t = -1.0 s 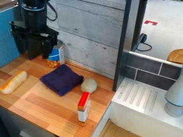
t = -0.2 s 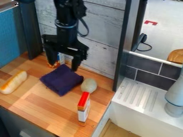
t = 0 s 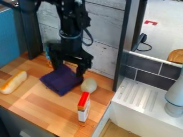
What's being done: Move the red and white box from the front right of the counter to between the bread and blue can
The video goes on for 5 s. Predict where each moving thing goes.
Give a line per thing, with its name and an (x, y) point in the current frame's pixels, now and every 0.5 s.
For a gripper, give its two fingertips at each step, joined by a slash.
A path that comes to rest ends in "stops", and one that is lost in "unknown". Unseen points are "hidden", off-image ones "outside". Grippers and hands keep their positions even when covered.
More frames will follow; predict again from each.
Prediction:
red and white box: (84, 109) (84, 109) (84, 109) (84, 109) (82, 103) (77, 90) (64, 79) (41, 71) (17, 63) (26, 63) (33, 65)
black robot gripper: (56, 70)/(78, 77) (66, 83)/(87, 90) (70, 92)/(91, 99) (71, 102)/(91, 109) (70, 103)/(88, 109) (67, 91)/(81, 95) (56, 81)/(68, 83) (33, 72)/(44, 73) (10, 64)/(21, 63) (20, 64)/(30, 62) (28, 66)/(38, 64)

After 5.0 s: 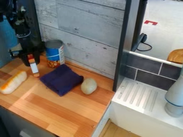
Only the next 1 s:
black robot gripper: (28, 66)/(38, 64) (28, 68)/(41, 65) (28, 70)/(44, 66)

